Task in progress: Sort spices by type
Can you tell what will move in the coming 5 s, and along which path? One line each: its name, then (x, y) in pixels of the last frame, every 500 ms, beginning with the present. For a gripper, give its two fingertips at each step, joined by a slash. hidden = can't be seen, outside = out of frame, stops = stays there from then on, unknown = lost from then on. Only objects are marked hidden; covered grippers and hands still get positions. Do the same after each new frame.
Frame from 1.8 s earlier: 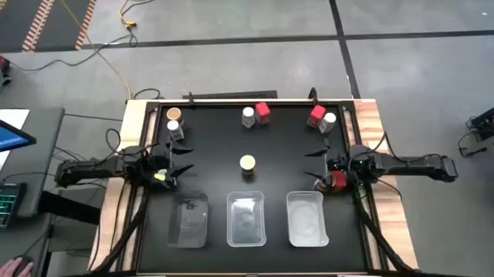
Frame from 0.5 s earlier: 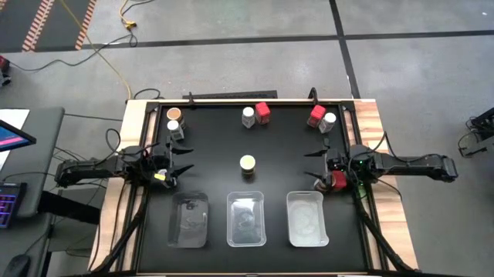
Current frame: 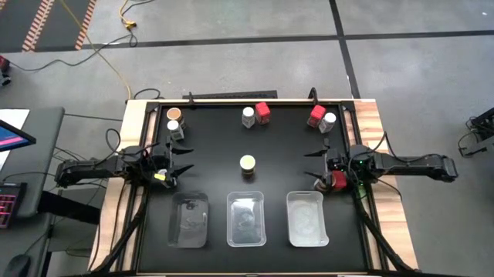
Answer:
robot's left gripper: (195, 153)/(195, 166) (195, 153)/(195, 166) (192, 147)/(194, 158) (189, 139)/(193, 151) (189, 140)/(192, 150) (188, 139)/(191, 149) (178, 124)/(184, 133) (172, 130)/(179, 142) (166, 153)/(170, 167) (164, 169)/(167, 183) (166, 174)/(169, 187)

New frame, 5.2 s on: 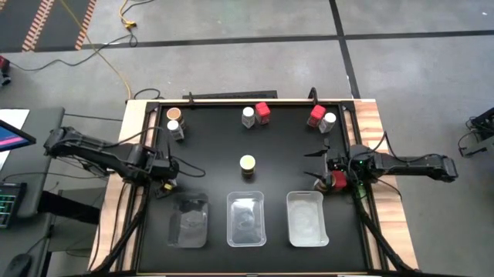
robot's left gripper: (167, 175)/(170, 187) (167, 175)/(168, 184) (167, 161)/(169, 171) (184, 175)/(185, 187) (186, 199)/(186, 211) (173, 203)/(172, 214) (174, 198)/(173, 209) (184, 204)/(182, 215) stops

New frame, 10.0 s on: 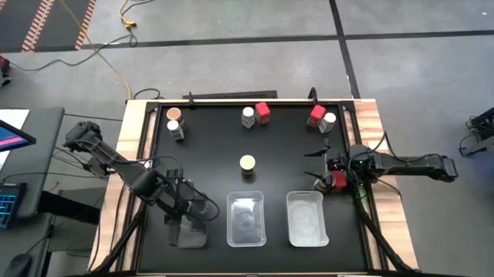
robot's left gripper: (187, 192)/(186, 208) (186, 184)/(185, 200) (181, 157)/(185, 172) (185, 152)/(191, 166) (189, 151)/(195, 165) (192, 152)/(199, 166) (189, 149)/(196, 162) (187, 148)/(192, 160) stops
robot's right gripper: (304, 172)/(304, 155) (304, 172)/(304, 155) (304, 172)/(304, 155) (304, 172)/(304, 155) (304, 172)/(304, 154) (304, 166)/(305, 148) (308, 140)/(314, 126) (305, 132)/(316, 124) (320, 118)/(336, 116) (323, 112)/(338, 109) (322, 113)/(337, 111)

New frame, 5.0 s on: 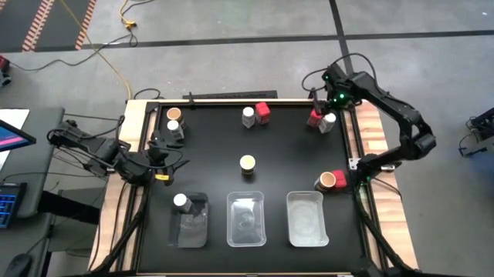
white-capped spice jar: (327, 123) (327, 123) (327, 123) (328, 123) hidden (276, 129) (267, 137) (255, 146) (243, 155) stops
robot's left gripper: (185, 147)/(189, 161) (185, 147)/(189, 161) (185, 147)/(189, 161) (185, 147)/(189, 161) (185, 147)/(190, 161) (195, 148)/(198, 163) (216, 150)/(215, 165) (234, 148)/(233, 163) (248, 154)/(247, 168) stops
robot's right gripper: (322, 113)/(337, 111) (323, 120)/(337, 116) (322, 126)/(336, 121) (324, 126)/(334, 122) (326, 125)/(336, 120) (288, 134)/(294, 125) (251, 155)/(254, 144) (247, 165)/(249, 153) stops

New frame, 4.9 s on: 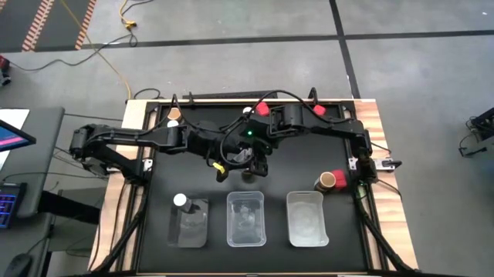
white-capped spice jar: (243, 154) (248, 149) (251, 145) (253, 142) (255, 138) stops
robot's left gripper: (249, 156)/(248, 166) (249, 156)/(248, 166) (253, 148)/(253, 159) (256, 141)/(256, 152) (258, 136)/(258, 147) (257, 136)/(258, 147) (258, 137)/(258, 148) (258, 139)/(258, 150) (258, 138)/(258, 150) (258, 138)/(258, 150) (257, 131)/(258, 143)
robot's right gripper: (247, 165)/(249, 152) (247, 165)/(249, 150) (268, 144)/(274, 128) (289, 155)/(298, 141) (272, 152)/(277, 142) (262, 149)/(266, 134) (260, 150)/(262, 134) (251, 155)/(251, 138) (255, 156)/(256, 140) (262, 160)/(262, 140) (258, 160)/(259, 142)

